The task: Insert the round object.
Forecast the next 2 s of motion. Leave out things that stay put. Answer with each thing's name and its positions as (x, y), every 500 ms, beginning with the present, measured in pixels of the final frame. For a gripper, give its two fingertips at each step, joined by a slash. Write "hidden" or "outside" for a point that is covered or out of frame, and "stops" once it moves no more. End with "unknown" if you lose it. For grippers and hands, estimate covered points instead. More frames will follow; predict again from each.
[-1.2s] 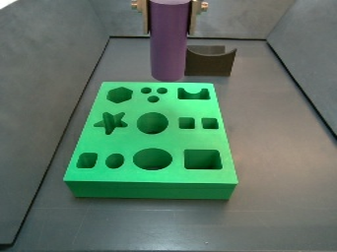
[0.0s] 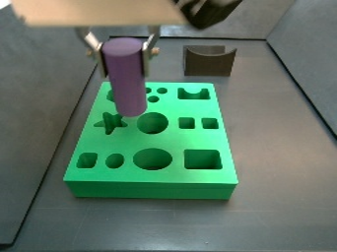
purple cylinder: (126, 76) (141, 89) (146, 96) (143, 104) (141, 112)
green shape-sorting board: (152, 140) (152, 140) (152, 140) (146, 139) (140, 139)
robot gripper: (104, 77)/(146, 76) (120, 90)/(160, 88) (125, 98)/(165, 96) (123, 105)/(162, 104) (122, 111)/(158, 111)

